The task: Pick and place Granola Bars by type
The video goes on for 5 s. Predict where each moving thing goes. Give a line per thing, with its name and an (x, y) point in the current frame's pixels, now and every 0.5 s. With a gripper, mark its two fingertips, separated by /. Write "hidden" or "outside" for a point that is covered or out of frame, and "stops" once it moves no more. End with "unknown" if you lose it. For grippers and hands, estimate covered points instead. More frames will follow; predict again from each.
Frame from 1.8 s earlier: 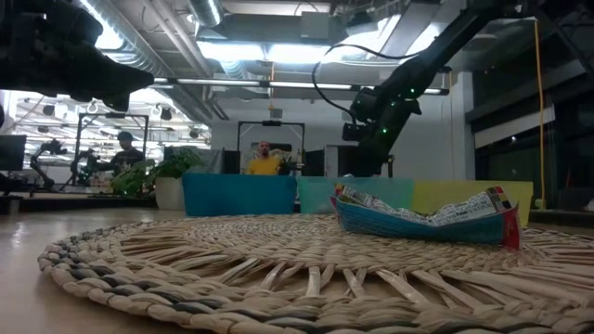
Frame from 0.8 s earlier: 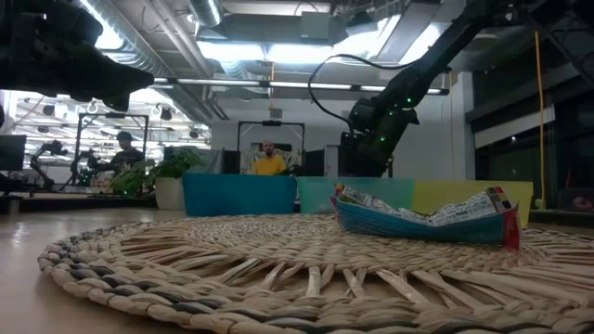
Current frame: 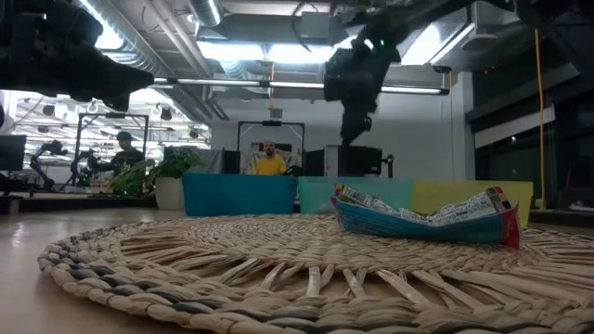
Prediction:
blue and red wrapped granola bar: (427, 221) (427, 221) (427, 221) (427, 221) (427, 221) (427, 221) (427, 221) (420, 221) (425, 201) (433, 109) (438, 45)
robot's right gripper: (343, 137)/(344, 145) (341, 61)/(343, 73) outside/(383, 9) outside (463, 59)/(441, 82) (447, 76)/(419, 122) (471, 216)/(445, 226) (460, 241)/(446, 240) (466, 232)/(461, 233) (466, 112)/(462, 119) (472, 15)/(468, 25)

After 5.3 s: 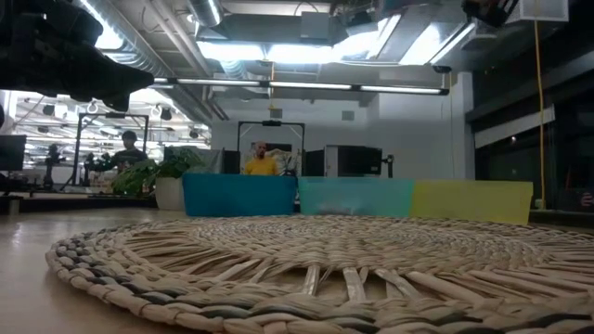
blue and red wrapped granola bar: hidden hidden (373, 20) (330, 69) (326, 136) (326, 170) (326, 186) (330, 200) (332, 205) stops
robot's right gripper: outside/(466, 0) outside (376, 25)/(378, 28) (333, 69)/(336, 71) (332, 133)/(335, 134) (331, 168)/(334, 169) (333, 187)/(336, 188) (329, 192)/(333, 193) (327, 169)/(338, 174) (320, 28)/(324, 43) outside

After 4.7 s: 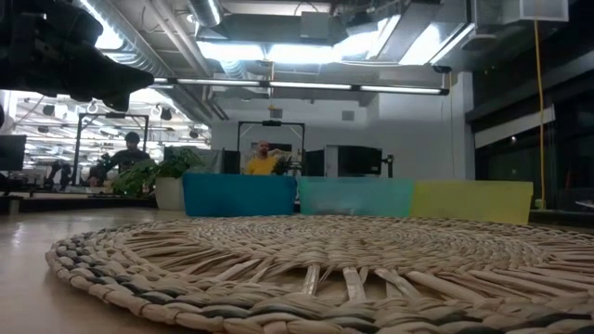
robot's right gripper: outside outside outside outside (498, 45)/(498, 45) (471, 97)/(471, 98) (469, 110)/(469, 111) stops

